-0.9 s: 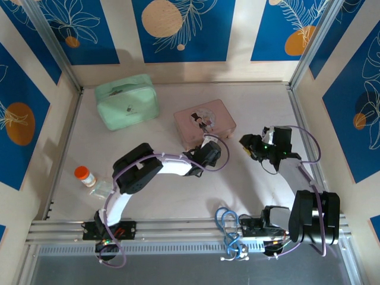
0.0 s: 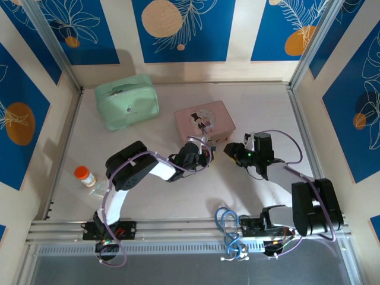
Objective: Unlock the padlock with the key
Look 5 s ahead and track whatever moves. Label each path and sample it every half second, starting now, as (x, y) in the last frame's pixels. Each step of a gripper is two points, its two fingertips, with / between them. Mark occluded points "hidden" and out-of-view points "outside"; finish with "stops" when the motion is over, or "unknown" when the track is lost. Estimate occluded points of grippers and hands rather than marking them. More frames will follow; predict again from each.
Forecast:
small blue padlock: (213, 148) (214, 147) (213, 146) (212, 145) (211, 146) (207, 145) (206, 145) (212, 146) (220, 141) (228, 137) (225, 149)
small silver key: (213, 153) (214, 152) (213, 151) (212, 150) (211, 150) (206, 150) (205, 150) (210, 151) hidden hidden hidden
robot's left gripper: (213, 153)/(214, 153) (215, 151)/(215, 151) (213, 148)/(213, 148) (214, 148)/(214, 148) (211, 148)/(214, 148) (196, 150)/(206, 150) (193, 116)/(199, 116) (192, 126)/(196, 126) (195, 126)/(198, 126) (196, 127)/(199, 127) (191, 131)/(196, 131)
robot's right gripper: (224, 149)/(229, 154) (220, 144)/(223, 148) (212, 143)/(215, 146) (212, 142)/(213, 145) (212, 143)/(212, 144) (207, 147)/(208, 147) (207, 146)/(208, 147) (215, 145)/(215, 146) (219, 140)/(219, 140) (228, 138)/(228, 139) (235, 137)/(236, 137)

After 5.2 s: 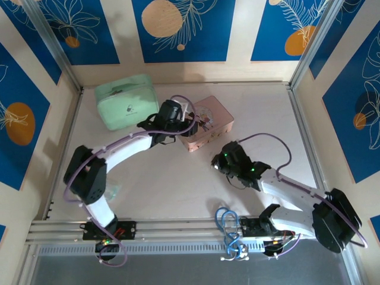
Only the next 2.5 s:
small blue padlock: (215, 166) (207, 172) (204, 174) stops
small silver key: (213, 168) (205, 176) (201, 179) stops
robot's left gripper: (189, 126)/(196, 126) (154, 141)/(173, 142) (127, 146)/(150, 145) (103, 145)/(125, 144) (105, 131)/(126, 131) (110, 138)/(130, 138)
robot's right gripper: (216, 159)/(217, 160) (200, 171)/(208, 175) (216, 145)/(232, 152) (256, 143)/(276, 151) (248, 136)/(268, 139) (243, 132)/(262, 133)

